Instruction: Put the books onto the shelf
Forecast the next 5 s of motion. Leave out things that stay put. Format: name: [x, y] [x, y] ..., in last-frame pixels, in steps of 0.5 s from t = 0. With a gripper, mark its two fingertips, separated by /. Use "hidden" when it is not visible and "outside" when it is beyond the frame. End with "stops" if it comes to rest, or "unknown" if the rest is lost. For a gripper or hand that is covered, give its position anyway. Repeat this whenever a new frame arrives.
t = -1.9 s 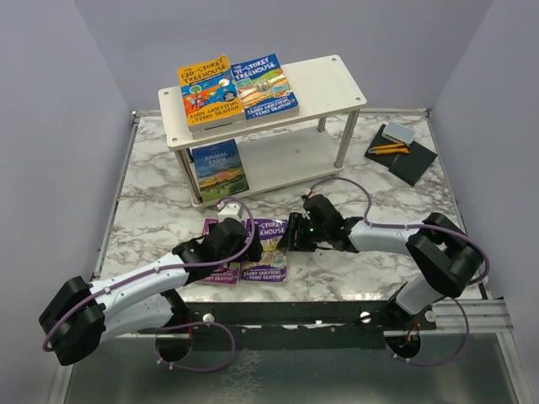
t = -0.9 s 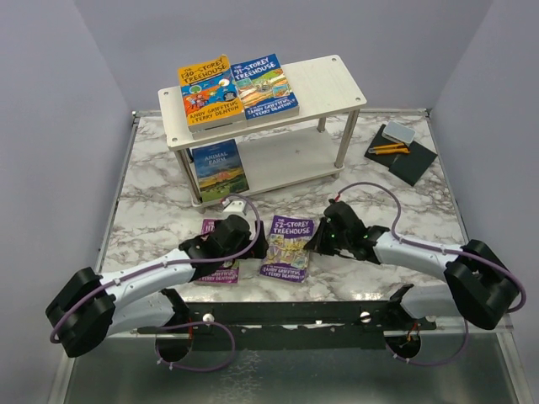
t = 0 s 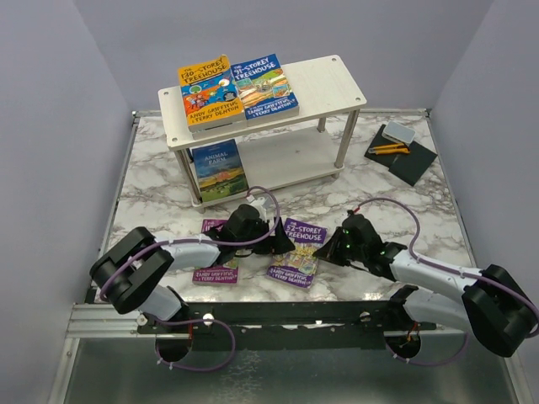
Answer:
purple 52-Storey Treehouse book: [297, 252] [298, 253] [298, 253] [296, 245] [292, 232] [289, 218] [288, 212] [281, 204] [277, 197] [280, 194] [282, 163]
robot's left gripper: [277, 247]/[295, 247] [285, 250]/[294, 249] [290, 253]/[293, 252] [294, 243]/[296, 243] [288, 224]/[289, 225] [282, 220]/[283, 220] [281, 215]/[281, 216] [275, 205]/[275, 207] [265, 199]/[267, 200] [262, 197]/[264, 198] [237, 200]/[259, 204]
robot's right gripper: [318, 256]/[318, 256] [318, 257]/[318, 257] [316, 256]/[316, 256] [317, 251]/[329, 257] [321, 231]/[332, 234] [320, 225]/[327, 216] [306, 233]/[308, 219] [291, 245]/[289, 233] [285, 230]/[286, 223] [283, 222]/[284, 220] [309, 204]/[312, 202]

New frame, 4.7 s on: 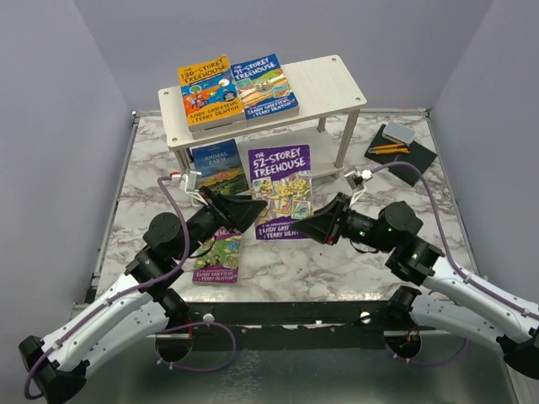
purple 52-Storey Treehouse book: [281, 193] [283, 143] [283, 100] [276, 88] [270, 76] [269, 77] [270, 80] [271, 83] [271, 83] [270, 84] [267, 85]
robot's left gripper: [254, 196]/[265, 200] [229, 202]/[254, 205] [226, 207]/[254, 214] [229, 211]/[255, 221] stops
robot's right gripper: [292, 221]/[293, 219] [310, 185]/[313, 183] [294, 126]/[299, 124] [294, 88]/[297, 88] [281, 94]/[283, 96] [284, 95]/[286, 98] [282, 92]/[289, 98] [297, 84]/[313, 88] [299, 72]/[311, 74] [289, 75]/[295, 76] [284, 74]/[287, 75]

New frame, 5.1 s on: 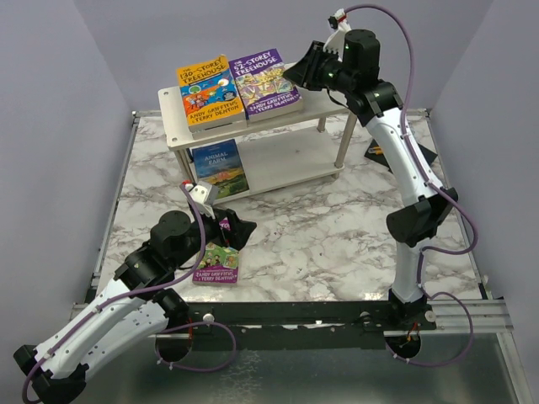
robot's right gripper: [283, 74]/[286, 75] [281, 73]/[284, 74] [296, 74]/[307, 76] [289, 109]/[293, 108] [269, 115]/[269, 115] [257, 113]/[257, 113] [284, 92]/[284, 92] [303, 56]/[303, 56] [294, 66]/[294, 66] [285, 67]/[285, 67] [289, 70]/[289, 70]

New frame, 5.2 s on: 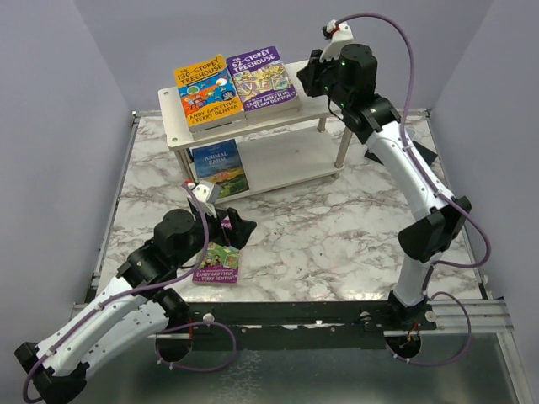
magenta 117-Storey Treehouse book: [219, 251] [219, 251] [219, 251] [223, 250] [245, 251] [273, 256] [281, 261] [288, 254] [294, 250] [296, 253] [298, 256]
robot's left gripper: [229, 212]/[255, 222] [206, 220]/[236, 216] [189, 239]/[217, 227] [196, 244]/[222, 233] [225, 238]/[247, 230] [261, 242]/[282, 238] [270, 246]/[290, 244] [269, 246]/[291, 245] [265, 249]/[286, 247] [281, 251]/[297, 249] [287, 255]/[293, 253]
robot's right gripper: [298, 72]/[300, 72] [323, 114]/[332, 112] [297, 198]/[304, 196] [284, 217]/[290, 215] [287, 231]/[295, 229] [299, 252]/[311, 254] [301, 252]/[311, 256] [308, 242]/[308, 242] [316, 237]/[316, 237] [316, 240]/[317, 240] [317, 243]/[318, 243]

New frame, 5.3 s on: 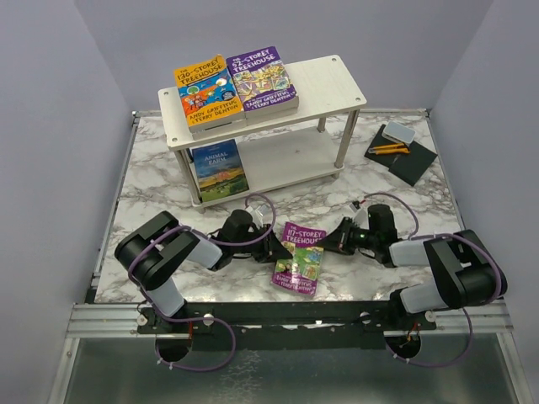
magenta 117-Storey Treehouse book: [299, 258] [302, 245] [302, 230] [298, 216] [291, 208] [285, 204] [291, 194] [278, 197] [245, 173] [226, 165] [218, 165]
robot's left gripper: [290, 257]/[292, 256] [294, 247]/[296, 246] [292, 228]/[293, 227] [288, 215]/[288, 214] [281, 209]/[282, 208] [272, 205]/[274, 205] [248, 200]/[266, 199] [211, 197]/[240, 197] [195, 200]/[226, 202] [184, 200]/[215, 201] [184, 200]/[216, 201]
robot's right gripper: [318, 246]/[318, 246] [320, 242]/[327, 246] [326, 234]/[332, 233] [319, 230]/[321, 226] [304, 239]/[304, 234] [299, 231]/[300, 230] [303, 220]/[305, 219] [286, 218]/[289, 218] [252, 191]/[255, 192] [234, 178]/[236, 179] [228, 179]/[230, 180]

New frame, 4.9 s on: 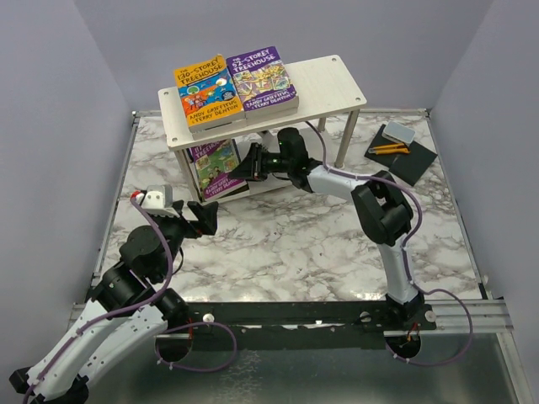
robot's right gripper: [229, 178]/[231, 179] [227, 179]/[229, 180] [226, 178]/[228, 179] [225, 178]/[227, 179] [224, 181]/[229, 184] [225, 178]/[235, 181] [236, 172]/[248, 175] [235, 158]/[242, 160] [232, 158]/[236, 160] [232, 162]/[234, 162] [245, 173]/[252, 175]

